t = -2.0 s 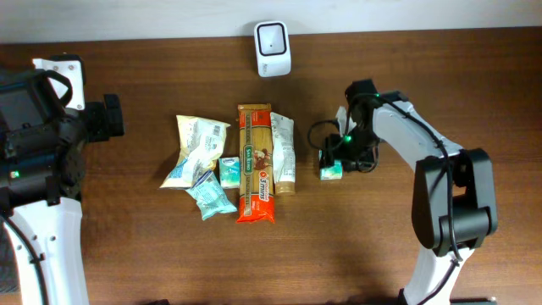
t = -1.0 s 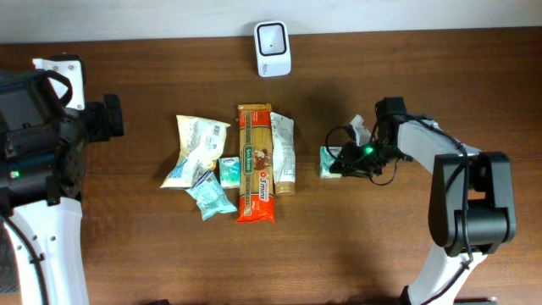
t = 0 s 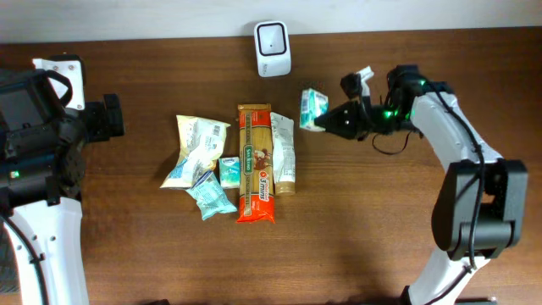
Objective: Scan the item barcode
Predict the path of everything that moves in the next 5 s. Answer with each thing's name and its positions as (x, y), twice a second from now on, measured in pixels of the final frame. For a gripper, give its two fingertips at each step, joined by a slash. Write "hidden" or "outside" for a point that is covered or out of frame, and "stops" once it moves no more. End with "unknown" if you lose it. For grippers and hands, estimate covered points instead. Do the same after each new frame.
small green tissue pack: (313, 110) (309, 97) (302, 51) hidden hidden hidden hidden hidden (427, 162) (432, 168) (434, 169)
robot's right gripper: (317, 122)/(317, 123) (312, 111)/(312, 111) (307, 61)/(308, 61) (286, 36)/(287, 35) (283, 45)/(283, 45) (282, 34)/(283, 34) (288, 55)/(288, 55) (379, 102)/(380, 102) (416, 160)/(436, 169) (315, 114)/(348, 118) (271, 161)/(288, 160)

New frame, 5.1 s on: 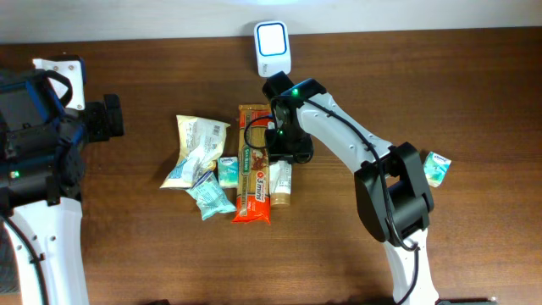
white tube with gold cap: (280, 165) (287, 165) (326, 139) (334, 133) (337, 144) (337, 145) (336, 142) (336, 140) stops
robot's right gripper: (270, 164)/(286, 163) (273, 189)/(274, 188) (352, 152)/(353, 152) (289, 112)/(308, 118) (329, 154)/(350, 156) (359, 138)/(362, 139) (343, 127)/(343, 127) (340, 122)/(341, 122) (329, 130)/(329, 130) (333, 112)/(333, 112) (344, 122)/(344, 122)

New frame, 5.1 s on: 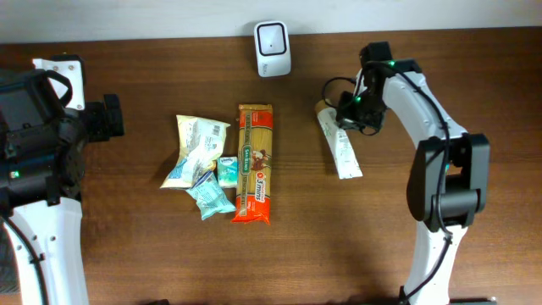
white tube with gold cap: (340, 140) (315, 152) (308, 163) (297, 176) (293, 170) (300, 153) (305, 142) (309, 115) (310, 90) (300, 77) (290, 63)
robot's right gripper: (340, 126)/(340, 126) (322, 132)/(322, 132) (303, 144)/(304, 144) (305, 147)/(323, 149) (287, 164)/(288, 164) (296, 148)/(313, 146) (301, 170)/(306, 170) (302, 137)/(302, 137) (309, 94)/(309, 93) (300, 30)/(300, 30) (304, 52)/(304, 52)

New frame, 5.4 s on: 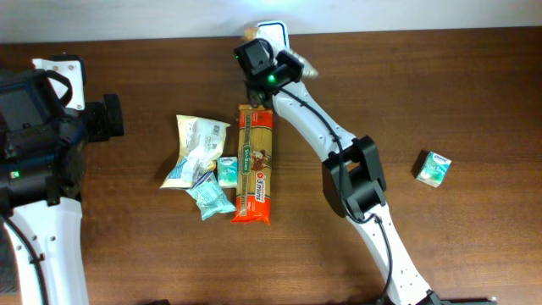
white tube with gold cap: (282, 53) (377, 94) (429, 131) (428, 136) stops
orange spaghetti packet: (254, 164) (254, 164) (254, 164) (254, 164) (254, 164) (251, 165) (274, 163) (309, 159) (314, 163) stops
robot's right gripper: (296, 66)/(296, 66) (378, 94)/(378, 94) (418, 145)/(418, 145) (390, 108)/(407, 113) (260, 136)/(276, 137) (255, 157)/(265, 160) (298, 148)/(298, 148) (344, 148)/(345, 148) (267, 165)/(286, 159) (325, 155)/(341, 158) (316, 180)/(329, 184)

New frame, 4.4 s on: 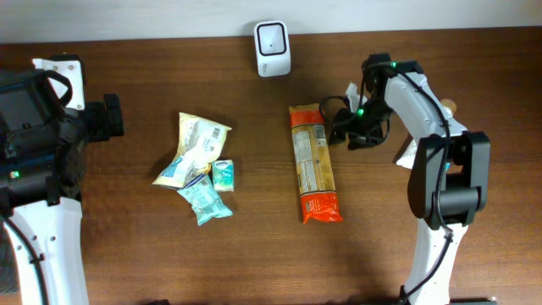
orange spaghetti packet: (314, 163) (313, 164) (311, 164) (307, 164) (299, 163) (295, 162) (301, 157) (298, 121) (297, 88) (284, 30) (296, 44)
robot's right gripper: (328, 145)/(345, 148) (317, 179)/(331, 183) (314, 182)/(333, 189) (310, 185)/(313, 186) (320, 164)/(321, 164) (292, 183)/(316, 171) (299, 179)/(320, 170) (294, 156)/(296, 156) (297, 112)/(298, 112) (298, 43)/(300, 42) (307, 58)/(309, 57)

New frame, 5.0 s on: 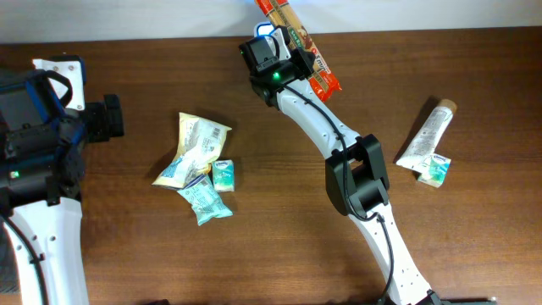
small green tissue pack: (434, 169) (434, 169) (434, 169) (440, 171) (458, 179) stops
white tube with gold cap: (428, 136) (428, 136) (428, 136) (434, 137) (445, 139) stops
orange spaghetti packet: (296, 44) (296, 63) (368, 61) (415, 129) (421, 133) stops
small green tissue pack: (223, 175) (223, 175) (223, 175) (223, 175) (223, 175) (223, 175) (240, 172) (283, 165) (310, 159) stops
robot's right gripper: (307, 58)/(309, 57) (306, 80)/(307, 78) (365, 84)/(368, 84) (407, 142)/(413, 144) (405, 100)/(425, 105) (241, 144)/(254, 143) (220, 185)/(234, 182) (285, 170)/(286, 170) (319, 141)/(334, 138) (316, 159)/(328, 158) (315, 168)/(316, 168)

